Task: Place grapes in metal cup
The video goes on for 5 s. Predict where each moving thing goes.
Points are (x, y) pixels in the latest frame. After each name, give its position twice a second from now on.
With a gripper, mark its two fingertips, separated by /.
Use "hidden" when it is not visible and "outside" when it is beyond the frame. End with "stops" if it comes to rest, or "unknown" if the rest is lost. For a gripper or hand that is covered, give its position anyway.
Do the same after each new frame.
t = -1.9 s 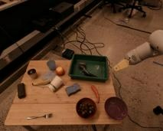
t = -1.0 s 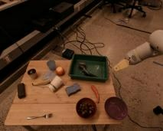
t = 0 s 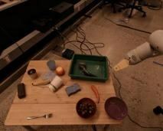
robot's right gripper: (112, 71)/(117, 64) (112, 71)/(117, 64) (106, 74)/(112, 65) (101, 78)/(108, 67) (97, 84)/(102, 71) (93, 89)/(97, 75) (90, 95)/(93, 80) (90, 96)/(92, 81) (87, 98)/(88, 83) (84, 102)/(85, 85) (83, 106)/(85, 89)

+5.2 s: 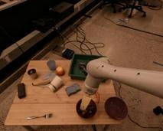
robot's right gripper: (82, 107)/(84, 90) (83, 110)/(85, 93) (84, 113)/(87, 97) (83, 114)/(87, 99) (82, 114)/(86, 100) (81, 111)/(82, 105) (81, 109)/(81, 108) (85, 113)/(85, 102) (86, 116)/(89, 98) (87, 115)/(89, 97) (86, 116)/(88, 98)

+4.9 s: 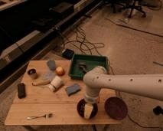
bunch of dark grapes: (87, 110) (87, 110) (87, 110) (88, 110) (88, 111) (88, 108) (86, 96) (84, 87) (83, 86) (77, 82) (67, 73)
robot's right gripper: (86, 116)/(88, 98) (86, 114)/(87, 101) (85, 114)/(87, 102) (85, 114)/(87, 103) (85, 110)/(86, 107) (86, 105)/(87, 104) (87, 92)/(88, 91) (82, 80)/(82, 79) (82, 80)/(82, 79) (78, 77)/(78, 76) (66, 67)/(66, 66)

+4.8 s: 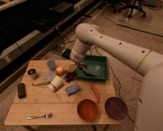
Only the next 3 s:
bunch of dark grapes: (70, 76) (62, 67) (54, 65) (48, 68) (45, 67) (43, 67) (41, 66)
robot's right gripper: (71, 72)/(71, 71) (62, 62)/(62, 62) (54, 60)/(55, 59) (48, 63)/(48, 62) (43, 66)/(43, 65) (42, 62)/(42, 61) (40, 60)/(40, 59)

